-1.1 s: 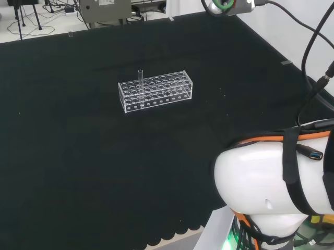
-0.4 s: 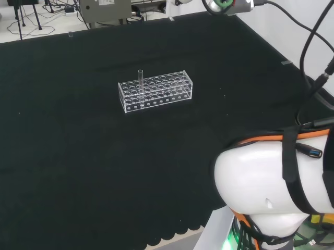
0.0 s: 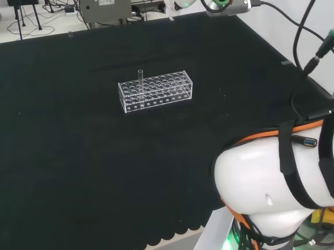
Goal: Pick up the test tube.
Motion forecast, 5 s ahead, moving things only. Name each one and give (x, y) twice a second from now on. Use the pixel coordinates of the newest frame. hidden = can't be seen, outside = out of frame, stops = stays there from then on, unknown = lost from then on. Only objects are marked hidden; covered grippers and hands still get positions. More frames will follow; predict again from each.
robot's hand: outside outside (134, 3) (126, 16) (127, 25) (138, 36) (143, 47) (143, 60) (141, 69) (141, 75) (142, 75)

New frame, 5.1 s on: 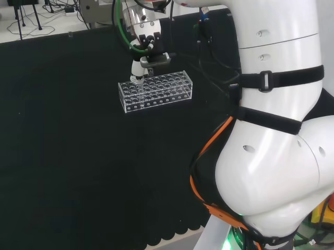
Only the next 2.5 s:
clear test tube: (141, 89) (141, 89) (141, 85) (140, 79) (140, 69) (140, 64)
robot's hand: (142, 75) (138, 75) (142, 69) (142, 64) (142, 54) (140, 43)

